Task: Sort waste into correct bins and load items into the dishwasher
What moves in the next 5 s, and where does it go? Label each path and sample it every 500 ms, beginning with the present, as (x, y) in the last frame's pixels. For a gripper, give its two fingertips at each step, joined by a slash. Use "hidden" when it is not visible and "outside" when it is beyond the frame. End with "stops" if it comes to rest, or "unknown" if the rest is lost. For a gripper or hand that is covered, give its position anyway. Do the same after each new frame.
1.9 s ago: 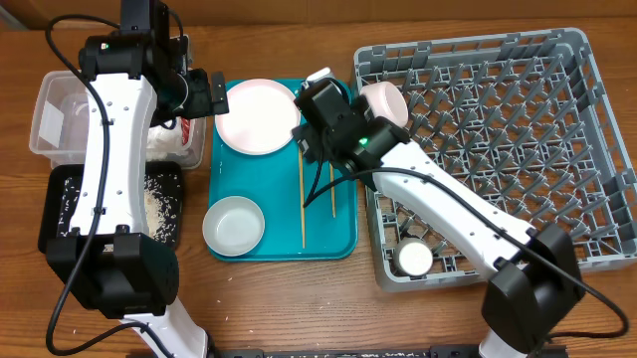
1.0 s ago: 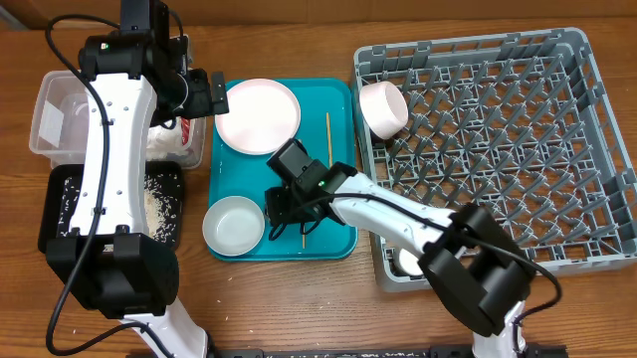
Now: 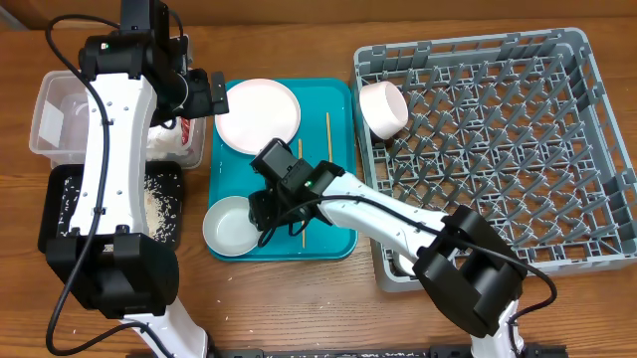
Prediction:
grey-white bowl: (233, 226) (245, 227) (301, 168) (375, 133) (426, 124) (431, 143) (425, 147) (439, 122) (430, 130) (428, 146) (411, 163)
robot's right gripper: (254, 219)/(274, 214) (273, 224)/(273, 224) (341, 161)/(341, 161) (434, 115)/(434, 115) (452, 126)/(452, 126) (454, 138)/(454, 138) (449, 144)/(449, 144) (458, 120)/(458, 120) (450, 130)/(450, 129) (448, 143)/(449, 143) (409, 162)/(426, 154)

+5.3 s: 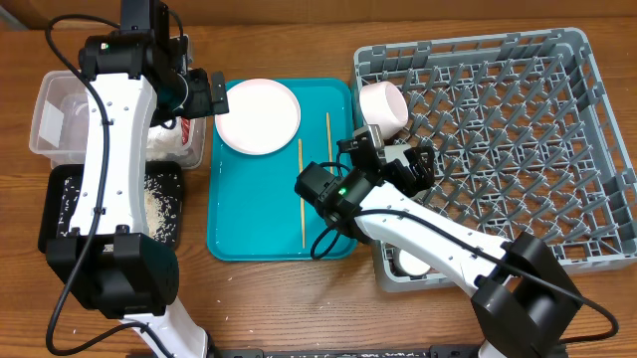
pink plate: (257, 116) (257, 116) (257, 116) (257, 116) (257, 116) (257, 118) (256, 121) (264, 114) (348, 63) (410, 33) (456, 74)
wooden chopstick: (330, 165) (330, 165) (330, 165) (330, 165) (331, 165) (335, 165) (343, 165) stops
robot's right gripper: (395, 168)/(433, 152) (352, 153)/(395, 132) (276, 147)/(320, 129) (277, 131)/(305, 133) (293, 105)/(314, 110) (283, 140)/(300, 141) (297, 144)/(298, 144) (312, 107)/(312, 107) (424, 68)/(424, 68) (484, 28)/(484, 28) (507, 65)/(507, 65)

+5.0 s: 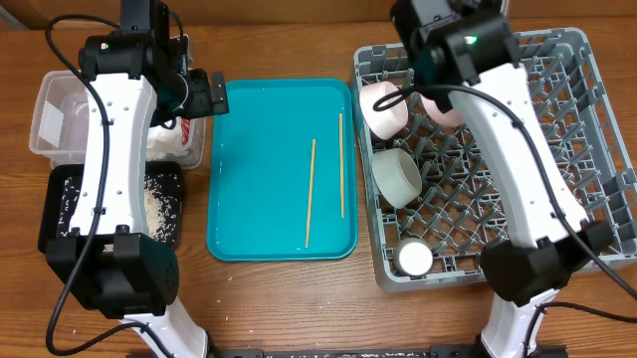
pink plate: (456, 74) (459, 85) (449, 89) (445, 96) stops
wooden chopstick: (311, 193) (311, 193) (311, 193) (311, 193) (311, 193) (311, 193) (311, 193) (312, 194) (317, 199) (347, 176) (389, 152)
robot's right gripper: (507, 65)/(507, 65) (508, 84)/(508, 84) (484, 89)/(484, 89) (442, 99)/(473, 100) (382, 90)/(410, 92) (305, 168)/(323, 167) (307, 182)/(321, 181) (309, 184)/(319, 184) (320, 191)/(321, 191) (326, 162)/(326, 162) (387, 125)/(387, 125)

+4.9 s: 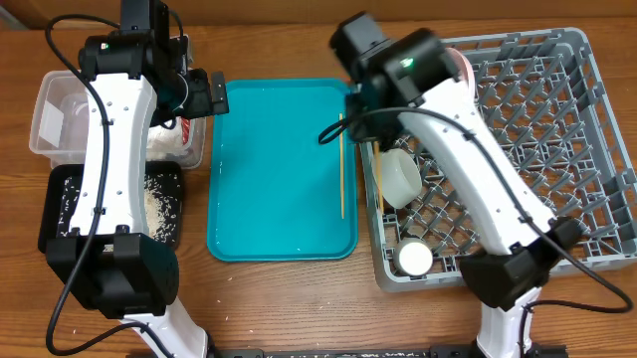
wooden chopstick: (375, 149) (444, 163) (459, 193) (438, 208) (433, 214) stops
wooden chopstick: (341, 165) (341, 165) (341, 165) (341, 165) (341, 165) (341, 165) (341, 165) (340, 165) (331, 168) (331, 165) (351, 132)
robot's right gripper: (378, 129)/(378, 129) (446, 138)/(446, 138) (460, 173)/(460, 173) (444, 175)/(463, 172) (423, 153)/(439, 151) (325, 148)/(345, 143) (325, 171)/(344, 168) (326, 175)/(347, 173) (330, 176)/(331, 176) (324, 170)/(324, 170) (364, 135)/(364, 135)

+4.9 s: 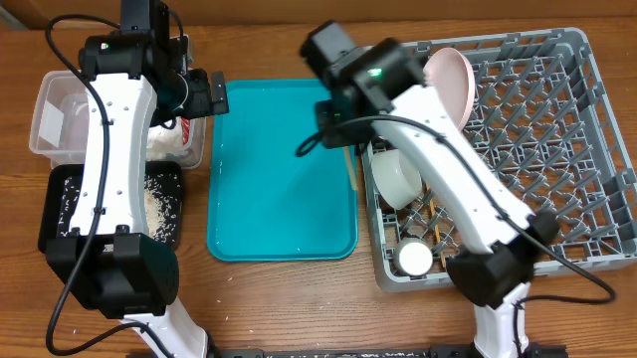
wooden chopstick: (343, 133) (382, 129) (437, 159) (435, 169) (433, 179) (431, 189) stops
robot's right gripper: (349, 135)/(350, 135) (386, 133)/(386, 133) (437, 157)/(438, 157) (444, 185)/(449, 185) (428, 195)/(449, 193) (439, 148)/(500, 144) (483, 176)/(552, 171) (493, 149)/(560, 143) (456, 188)/(510, 176) (449, 204)/(500, 191) (447, 207)/(498, 196)

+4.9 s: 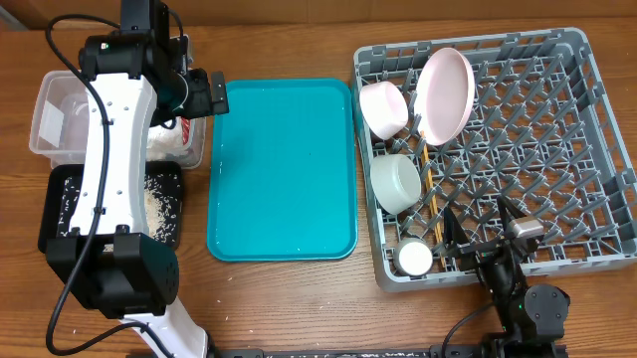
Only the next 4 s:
robot's left gripper: (176, 117)/(226, 106) (176, 117)/(226, 106) (176, 117)/(226, 106) (176, 34)/(235, 42) (185, 143)/(240, 155) (178, 195)/(234, 203) (180, 208)/(234, 213) stops

